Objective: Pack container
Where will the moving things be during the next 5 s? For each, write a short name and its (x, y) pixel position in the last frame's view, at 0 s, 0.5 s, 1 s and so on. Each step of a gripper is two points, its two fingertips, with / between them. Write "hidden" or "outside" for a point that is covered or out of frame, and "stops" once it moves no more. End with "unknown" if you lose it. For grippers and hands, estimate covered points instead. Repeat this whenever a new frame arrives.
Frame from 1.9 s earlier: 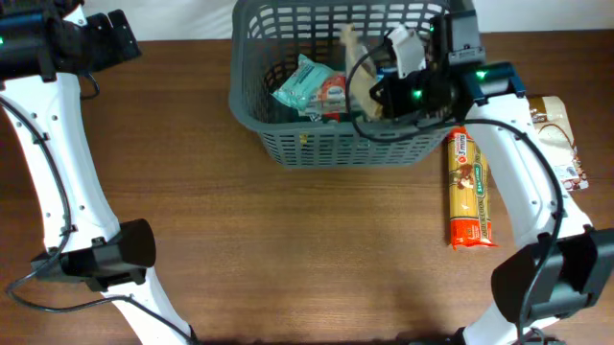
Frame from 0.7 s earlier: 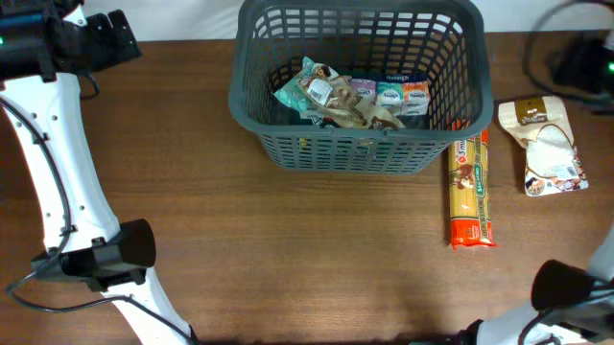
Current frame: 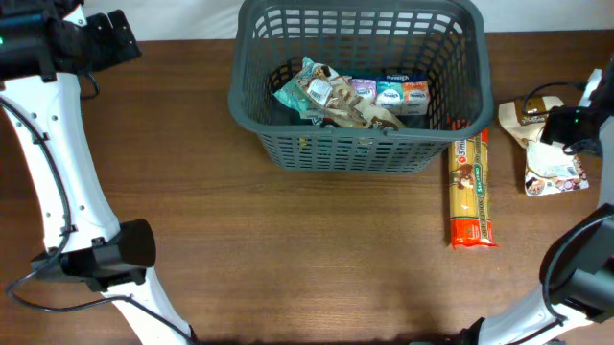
beige pouch with brown label: (544, 146) (544, 146) (544, 146) (543, 147) (552, 131) (604, 50) (501, 30) (399, 56) (386, 87) stops
robot's right gripper: (548, 135)/(590, 145) (526, 144)/(567, 145) (518, 154)/(554, 154) (537, 162)/(540, 162) (529, 159)/(530, 159) (606, 36)/(606, 36) (459, 29)/(459, 28) (406, 61)/(406, 61) (393, 81)/(415, 71) (489, 57)/(537, 46) (503, 134)/(558, 129)

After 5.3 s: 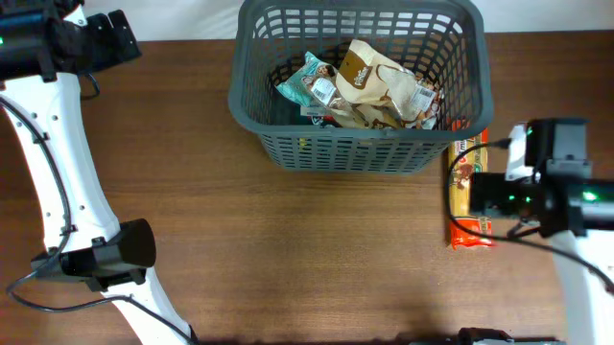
spaghetti pack with red ends: (470, 185) (470, 185) (470, 185) (472, 184) (476, 181) (515, 138) (561, 57) (412, 40) (366, 52) (359, 67) (354, 81)
robot's right gripper: (472, 194)/(524, 198) (459, 192)/(499, 203) (447, 201)/(483, 212) (454, 208)/(487, 215) (468, 208)/(473, 209) (496, 175)/(501, 177) (575, 56)/(583, 57) (424, 71)/(429, 66) (394, 71)/(397, 65) (382, 96)/(407, 58) (464, 42)/(500, 25)

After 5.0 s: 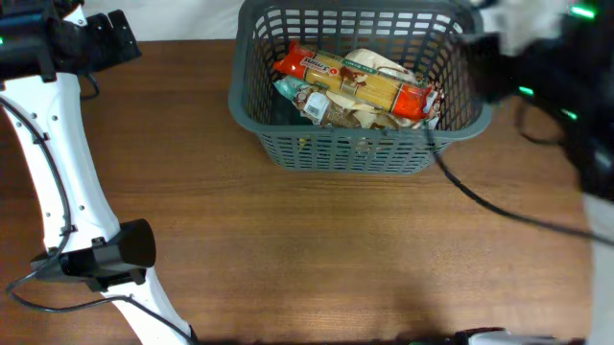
robot's left gripper: (73, 63)/(128, 41) (73, 63)/(128, 42) (73, 63)/(128, 41) (73, 63)/(128, 42) (73, 63)/(128, 42) (73, 63)/(128, 42) (73, 63)/(128, 42) (73, 63)/(128, 42) (73, 63)/(128, 41) (71, 66)/(128, 44) (15, 89)/(85, 57)
robot's right gripper: (464, 42)/(500, 25) (566, 77)/outside (572, 77)/outside (575, 84)/outside (492, 192)/(561, 190) (445, 221)/(500, 213) (431, 228)/(480, 220) stops

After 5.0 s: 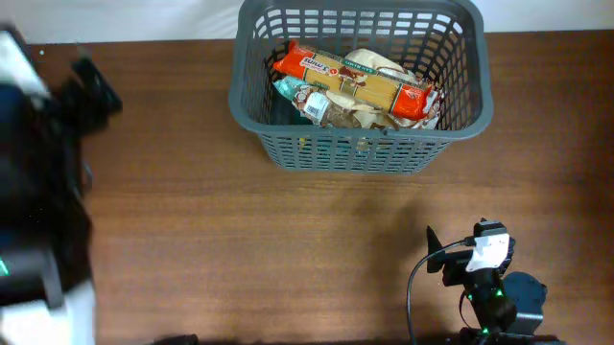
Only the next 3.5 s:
robot's left gripper: (15, 89)/(85, 57) (87, 216)/(145, 191) (118, 222)/(169, 201) (132, 229)/(181, 210) stops

